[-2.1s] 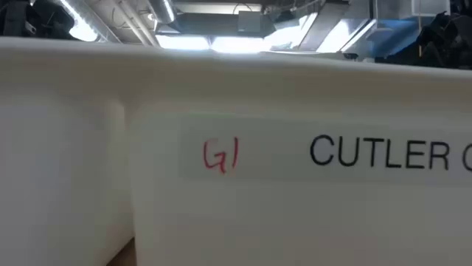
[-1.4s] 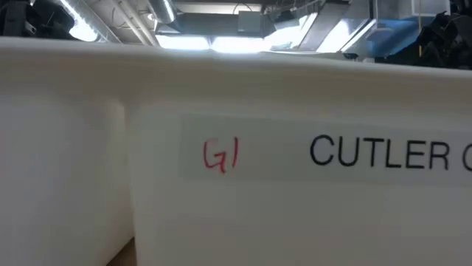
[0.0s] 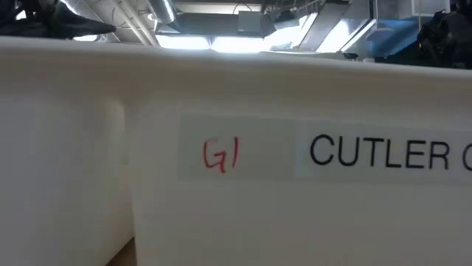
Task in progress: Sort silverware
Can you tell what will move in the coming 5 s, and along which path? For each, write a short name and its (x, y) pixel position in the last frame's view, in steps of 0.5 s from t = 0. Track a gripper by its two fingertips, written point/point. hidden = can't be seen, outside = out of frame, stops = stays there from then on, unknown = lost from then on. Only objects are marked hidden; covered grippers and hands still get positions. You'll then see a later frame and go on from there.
left gripper: (116, 28)/(111, 30) (105, 45)/(93, 46) (94, 61)/(76, 62) (83, 78)/(59, 78) (100, 103)/(74, 103) (94, 107)/(77, 107) (88, 104)/(81, 104) (97, 80)/(92, 80) (199, 46)/(195, 48) (250, 67)/(245, 69) (243, 103)/(237, 105)

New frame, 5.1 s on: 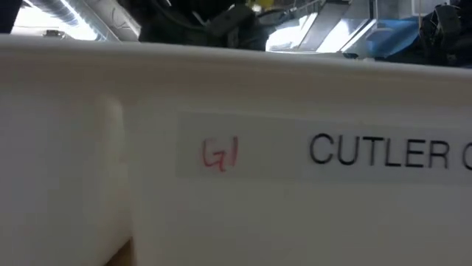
white plastic cutlery bin: (295, 158) (251, 152) (242, 151) stops
left gripper: (240, 111)/(234, 112) (231, 105)/(220, 106) (229, 86)/(212, 88) (211, 71)/(188, 72) (185, 83)/(160, 83) (173, 92)/(147, 92) (173, 92)/(147, 92) (173, 92)/(147, 92) (166, 92)/(142, 92) stops
right gripper: (361, 66)/(373, 61) (359, 66)/(371, 61) (351, 64)/(365, 62) (337, 78)/(356, 80) (333, 107)/(354, 109) (336, 123)/(354, 125) (336, 124)/(346, 126) (317, 118)/(323, 120) (302, 100)/(308, 101) (313, 98)/(319, 100) (324, 97)/(330, 98)

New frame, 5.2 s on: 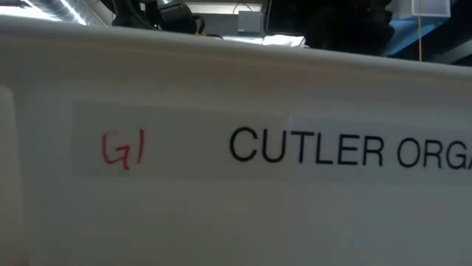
white plastic cutlery bin: (242, 151) (242, 151) (247, 152) (278, 161) (285, 163) stops
left gripper: (162, 92)/(139, 92) (162, 92)/(139, 92) (157, 95)/(134, 95) (152, 105)/(132, 105) (151, 116)/(132, 116) (142, 118)/(129, 118) (138, 117)/(133, 117) (154, 108)/(149, 108) (204, 95)/(198, 96) (254, 82)/(248, 84) (250, 99)/(245, 100)
right gripper: (328, 96)/(334, 98) (318, 112)/(324, 113) (327, 127)/(334, 128) (338, 120)/(351, 122) (327, 98)/(343, 100) (324, 93)/(341, 95) (324, 88)/(338, 90) (322, 68)/(328, 71) (327, 71)/(334, 72) (333, 73)/(339, 74) (331, 95)/(344, 96)

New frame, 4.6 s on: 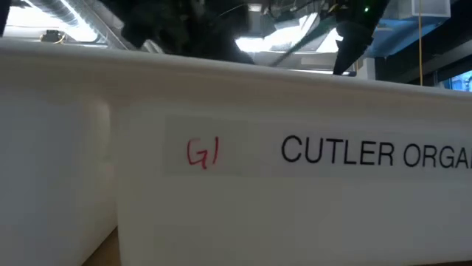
left gripper: (264, 80)/(258, 81) (247, 103)/(241, 105) (243, 122)/(237, 123) (277, 89)/(258, 92) (267, 81)/(243, 84) (251, 87)/(225, 89) (195, 78)/(170, 80) (152, 99)/(128, 100) (147, 107)/(124, 107) stops
right gripper: (334, 74)/(340, 75) (330, 100)/(345, 102) (347, 118)/(364, 120) (350, 126)/(367, 127) (343, 133)/(356, 134) (343, 133)/(349, 134) (321, 122)/(327, 123) (296, 103)/(302, 105) (302, 107)/(308, 109) (313, 129)/(319, 131) (316, 129)/(323, 131)

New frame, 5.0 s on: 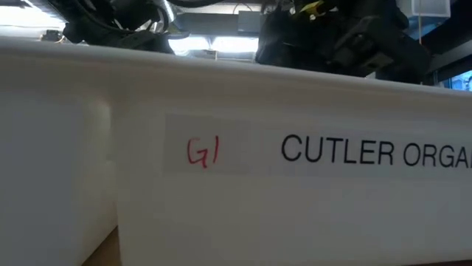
gold fork: hidden hidden hidden hidden hidden hidden hidden hidden hidden (211, 53) (237, 61)
left gripper: (147, 107)/(124, 107) (142, 102)/(120, 102) (138, 106)/(116, 106) (134, 115)/(113, 115) (131, 120)/(114, 120) (129, 122)/(118, 122) (127, 122)/(121, 122) (133, 113)/(128, 113) (162, 76)/(158, 77) (217, 61)/(212, 63) (236, 76)/(230, 78)
right gripper: (316, 129)/(323, 131) (295, 106)/(309, 107) (297, 103)/(315, 104) (310, 110)/(328, 112) (313, 112)/(331, 114) (312, 112)/(330, 114) (312, 112)/(330, 114) (314, 110)/(332, 111) (310, 69)/(322, 70) (304, 46)/(312, 47) (313, 67)/(322, 68)

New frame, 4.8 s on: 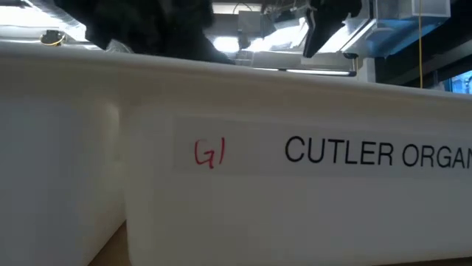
gold fork: hidden hidden hidden hidden hidden hidden hidden hidden (232, 75) (260, 87) (281, 75)
left gripper: (240, 68)/(235, 70) (232, 88)/(223, 89) (219, 100)/(206, 101) (185, 89)/(165, 91) (151, 109)/(133, 109) (151, 116)/(140, 116) (153, 120)/(147, 120) (159, 112)/(154, 112) (215, 86)/(210, 87) (250, 95)/(244, 96) (274, 86)/(269, 84)
right gripper: (303, 56)/(310, 58) (327, 82)/(339, 84) (347, 106)/(363, 107) (344, 114)/(361, 115) (328, 109)/(346, 111) (310, 98)/(326, 102) (299, 90)/(313, 96) (317, 98)/(329, 102) (324, 102)/(333, 105) stops

